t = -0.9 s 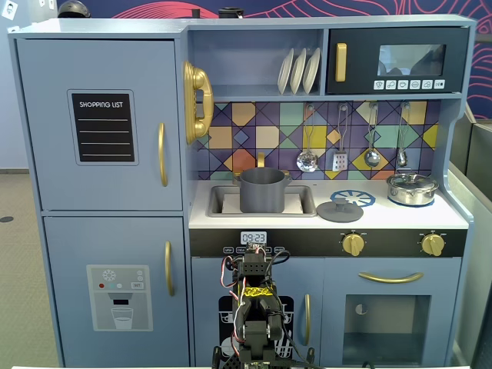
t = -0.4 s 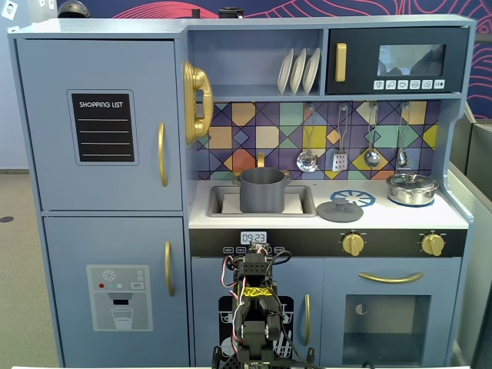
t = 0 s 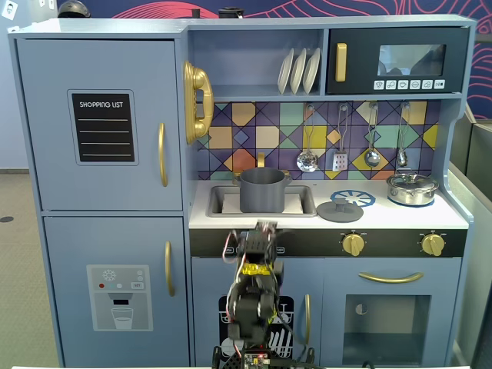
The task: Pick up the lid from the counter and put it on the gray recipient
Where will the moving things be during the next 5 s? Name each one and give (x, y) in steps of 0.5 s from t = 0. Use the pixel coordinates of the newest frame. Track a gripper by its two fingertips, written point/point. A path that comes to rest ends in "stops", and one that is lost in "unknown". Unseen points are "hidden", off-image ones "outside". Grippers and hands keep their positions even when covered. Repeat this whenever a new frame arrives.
gray pot lid: (340, 211) (340, 211) (340, 211) (340, 211) (341, 211) (325, 199) (298, 179) (271, 159) (263, 166) (261, 170) (263, 172)
black robot gripper: (261, 250)/(268, 250) (284, 218)/(297, 220) (318, 199)/(337, 201) (328, 204)/(346, 204) (335, 204)/(348, 205) (321, 192)/(330, 193) (293, 173)/(303, 173) (266, 153)/(275, 153) (258, 160)/(268, 160) (256, 163)/(265, 163) (257, 165)/(268, 165)

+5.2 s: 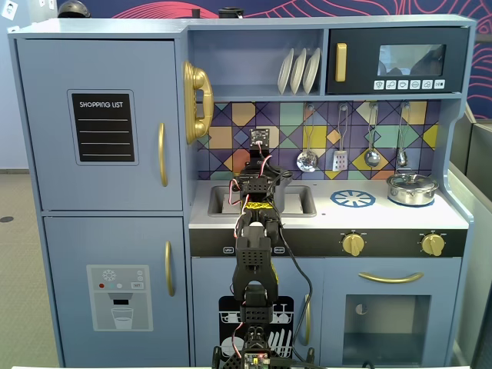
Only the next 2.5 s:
black robot gripper: (258, 165)/(269, 165) (254, 170)/(270, 171) (251, 202)/(266, 203) (257, 264)/(265, 264) (257, 271)/(264, 271) (257, 271)/(264, 271)

